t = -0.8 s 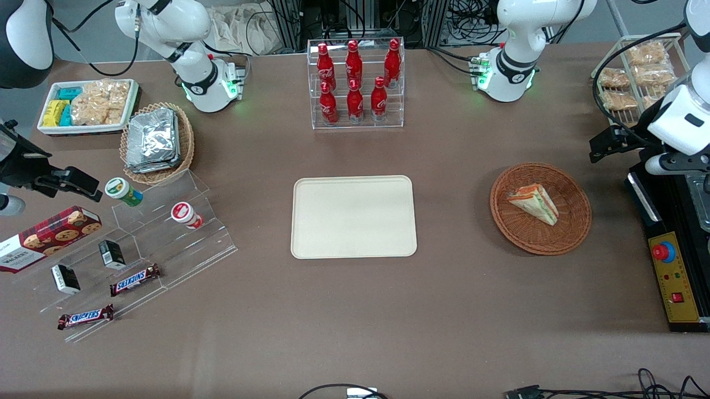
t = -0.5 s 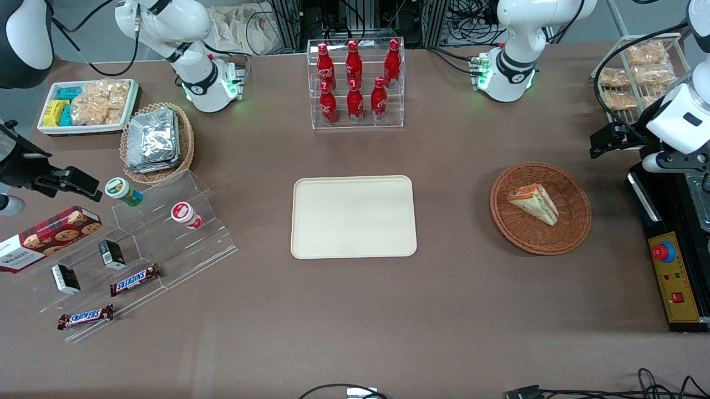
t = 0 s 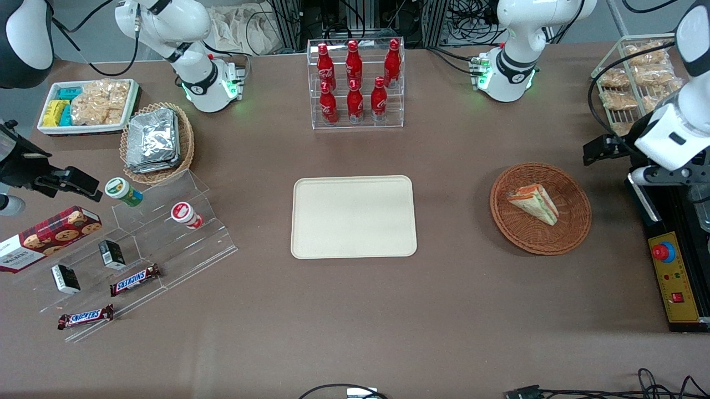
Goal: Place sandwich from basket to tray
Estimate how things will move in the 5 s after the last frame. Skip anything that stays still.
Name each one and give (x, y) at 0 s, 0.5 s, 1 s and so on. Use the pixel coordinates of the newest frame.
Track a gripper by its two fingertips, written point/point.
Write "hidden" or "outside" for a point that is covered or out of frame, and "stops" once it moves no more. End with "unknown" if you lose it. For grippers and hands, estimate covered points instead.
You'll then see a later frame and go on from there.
triangular sandwich: (535, 203) (535, 203) (535, 203) (535, 203) (535, 203) (535, 203) (537, 204) (547, 208) (542, 214) (499, 217) (443, 216)
gripper: (586, 163)/(629, 162) (569, 185)/(604, 177) (553, 192)/(582, 178) (541, 198)/(565, 181) (534, 203)/(555, 186) (526, 206)/(546, 189) (529, 203)/(537, 195) (542, 203)/(548, 199) (542, 209)/(549, 206) (489, 204)/(497, 203) (431, 194)/(438, 195)

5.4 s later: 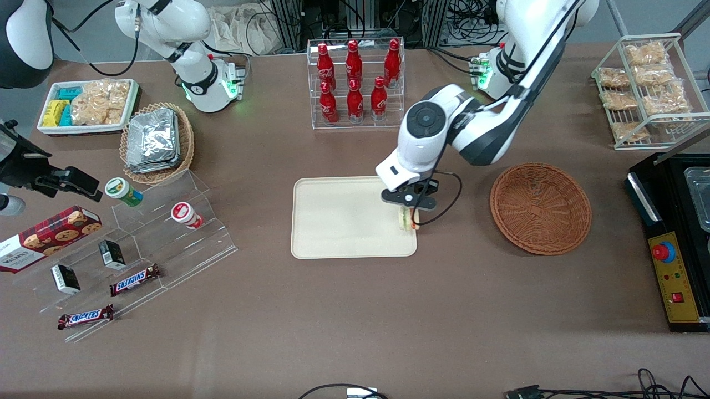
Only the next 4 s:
triangular sandwich: (408, 213) (396, 209) (392, 207) (389, 207) hidden hidden (389, 207) stops
gripper: (404, 195)/(411, 196) (391, 197)/(397, 198) (390, 199)/(395, 200) (389, 199)/(394, 201) (377, 199)/(397, 203) (381, 211)/(412, 214) (421, 235)/(456, 229) (495, 232)/(533, 222) (546, 213)/(588, 207)

